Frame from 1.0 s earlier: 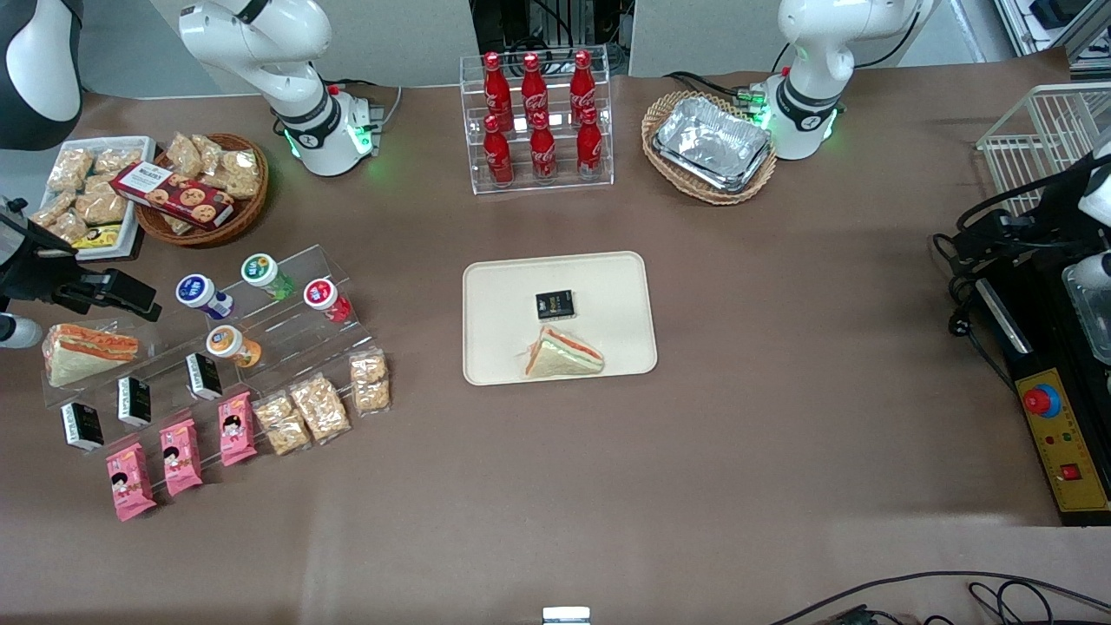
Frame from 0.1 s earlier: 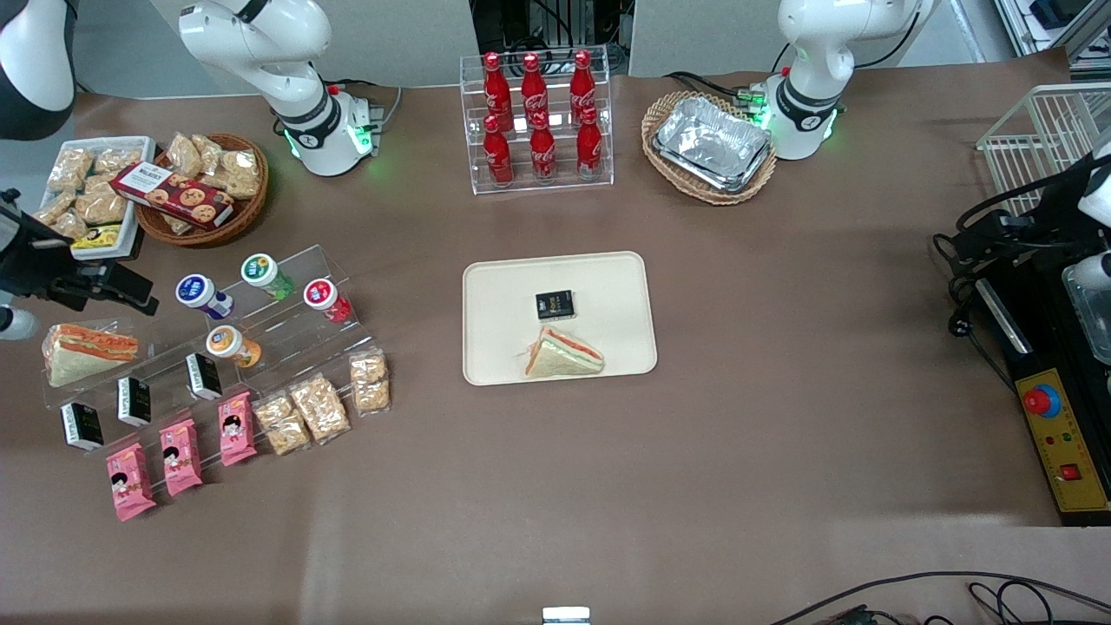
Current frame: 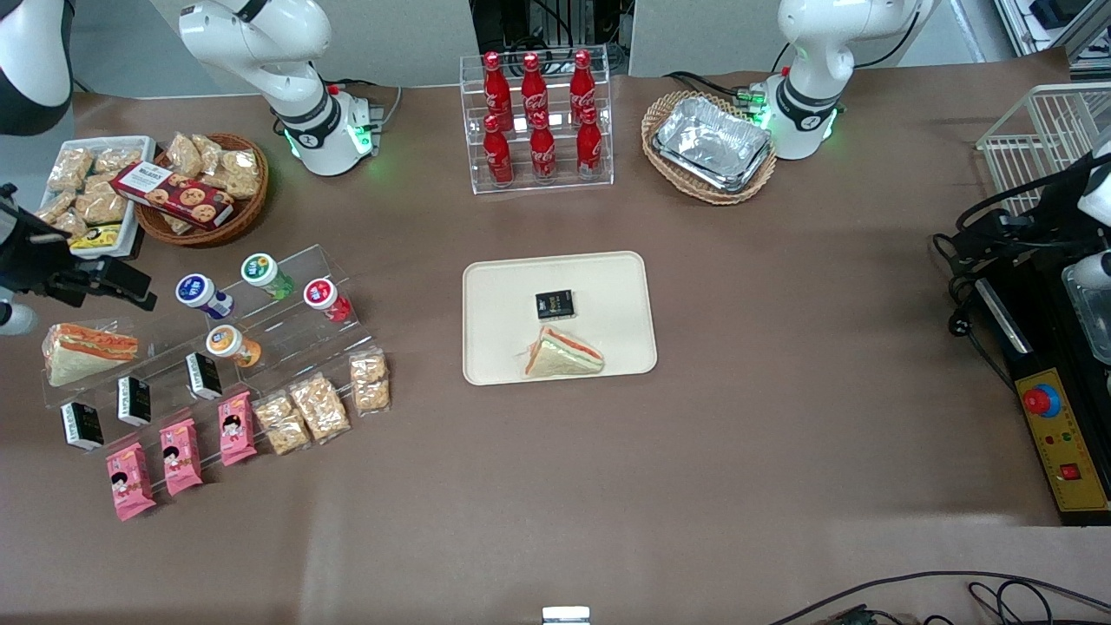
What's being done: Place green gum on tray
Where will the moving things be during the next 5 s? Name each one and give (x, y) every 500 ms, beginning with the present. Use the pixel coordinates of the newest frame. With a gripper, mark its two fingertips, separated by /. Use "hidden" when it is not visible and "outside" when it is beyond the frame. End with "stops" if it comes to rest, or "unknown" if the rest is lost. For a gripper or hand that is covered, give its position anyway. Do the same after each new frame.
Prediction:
green gum bottle: (266, 274) (266, 274) (266, 274) (266, 274) (266, 274) (266, 274) (267, 276) (266, 277) (277, 272) (310, 264) (343, 255)
gripper: (88, 301)/(152, 305) (118, 242)/(178, 243) (146, 226)/(202, 227) (185, 253)/(237, 254) (227, 282)/(275, 284) (240, 280)/(287, 280) (248, 281)/(284, 281) (250, 281)/(278, 281) (215, 264)/(247, 263) (163, 232)/(200, 230) (296, 236)/(333, 239)

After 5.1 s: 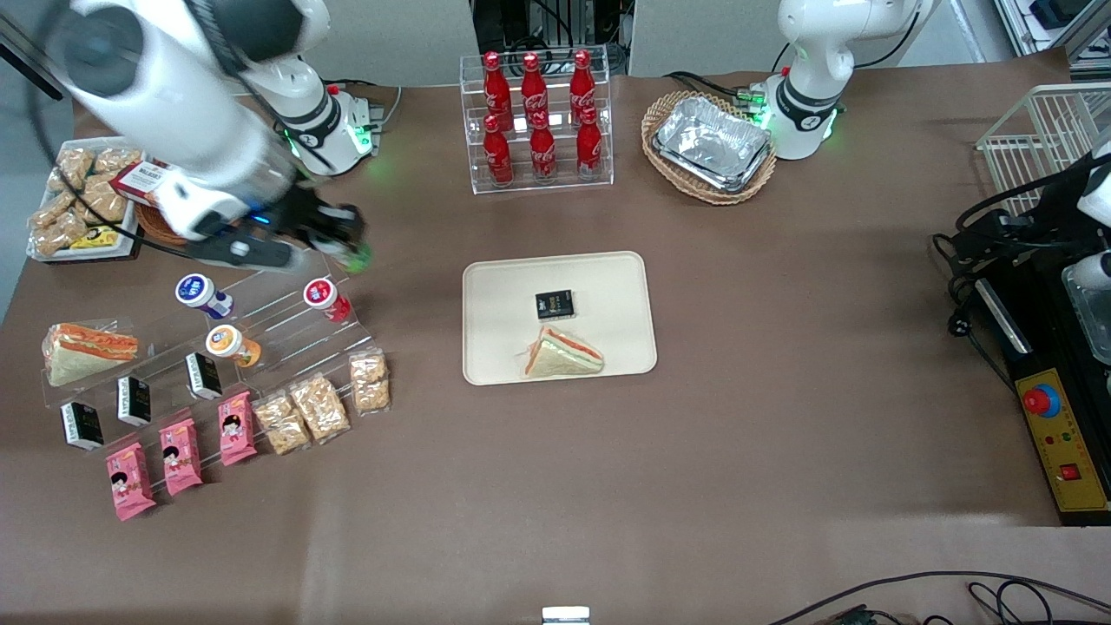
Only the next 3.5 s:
green gum bottle: (349, 254) (452, 298) (481, 302) stops
gripper: (319, 243)/(356, 246) (434, 297)/(466, 301) (464, 301)/(492, 303) (475, 301)/(502, 303) (463, 305)/(507, 308) (331, 323)/(388, 323) (144, 365)/(206, 369) (41, 358)/(105, 365)

